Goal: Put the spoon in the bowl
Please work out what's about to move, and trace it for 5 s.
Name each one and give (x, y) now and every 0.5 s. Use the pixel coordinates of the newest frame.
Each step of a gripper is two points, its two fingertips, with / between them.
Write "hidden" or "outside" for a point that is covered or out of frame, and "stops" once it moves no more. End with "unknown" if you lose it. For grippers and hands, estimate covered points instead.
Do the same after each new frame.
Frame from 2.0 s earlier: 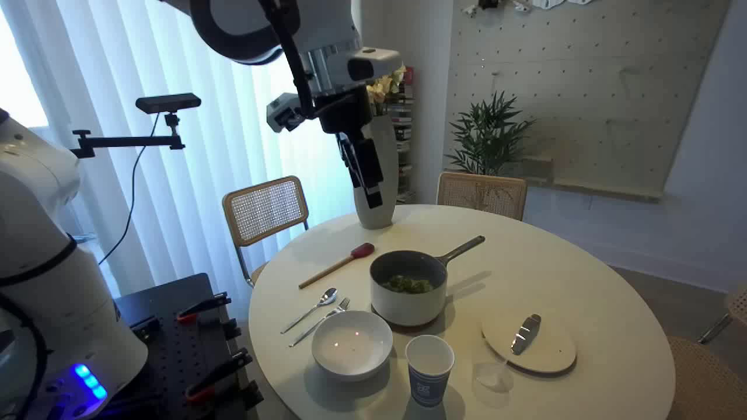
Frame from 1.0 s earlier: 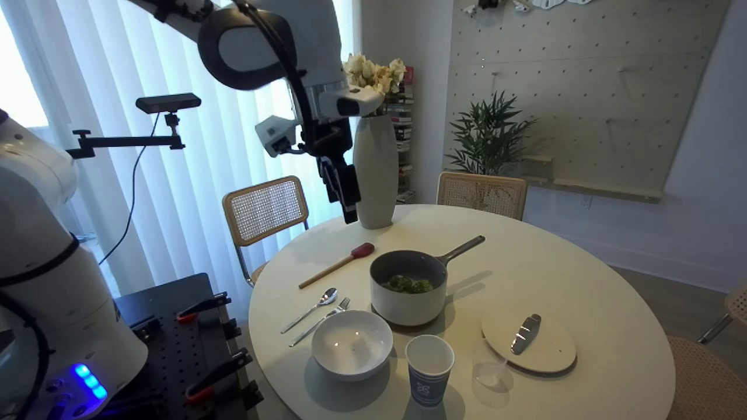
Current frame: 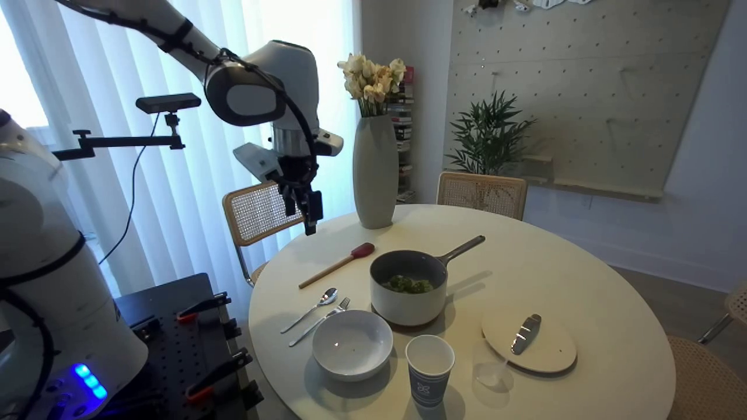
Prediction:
gripper: (312, 233)/(293, 216) (307, 247)/(287, 231) (308, 265)/(287, 248) (315, 276)/(292, 263) (320, 294)/(297, 282) (319, 302)/(297, 290) (323, 304)/(302, 292) (324, 307)/(303, 295) (323, 310)/(305, 300) (322, 306)/(316, 302) (322, 303)/(319, 301)

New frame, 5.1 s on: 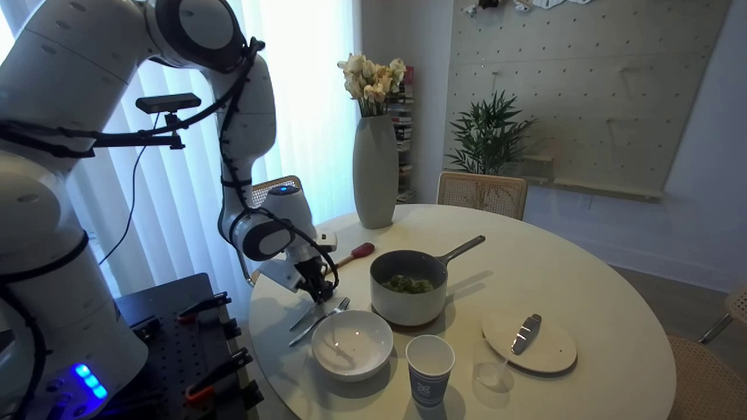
metal spoon: (314, 307) (319, 303) (319, 303) (319, 303) (319, 303) (319, 303) (319, 303) (319, 303) (322, 301) (326, 294) (327, 290)
gripper: (323, 303)/(319, 301) (333, 292)/(329, 290) (336, 286)/(331, 283) (326, 293)/(311, 279) (326, 301)/(309, 283) (327, 304)/(310, 288) (328, 307)/(313, 295) (328, 303)/(323, 299) (329, 298)/(328, 296) (332, 295)/(330, 294) (340, 280)/(338, 279)

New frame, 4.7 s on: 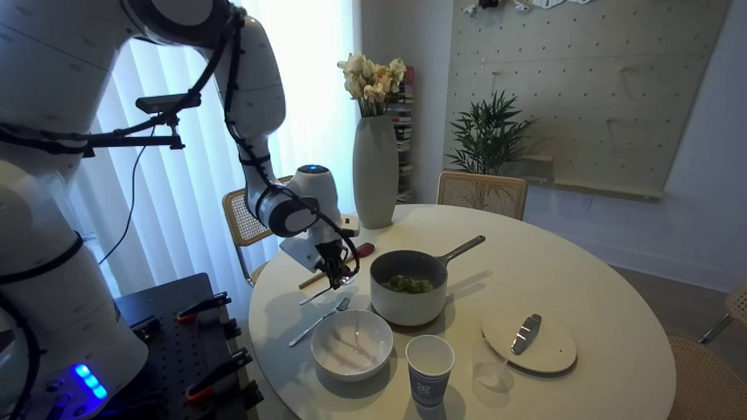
metal spoon: (329, 289) (325, 291) (321, 292) (318, 304) (316, 322) (317, 335) (326, 340) (335, 342) stops
gripper: (337, 287)/(335, 286) (336, 280)/(334, 279) (328, 290)/(327, 288) (326, 308)/(324, 306) (321, 329)/(319, 326) (325, 339)/(324, 337) (332, 344)/(326, 334) (343, 343)/(327, 320) (348, 320)/(330, 299) (337, 295)/(318, 277) (325, 270)/(306, 256)

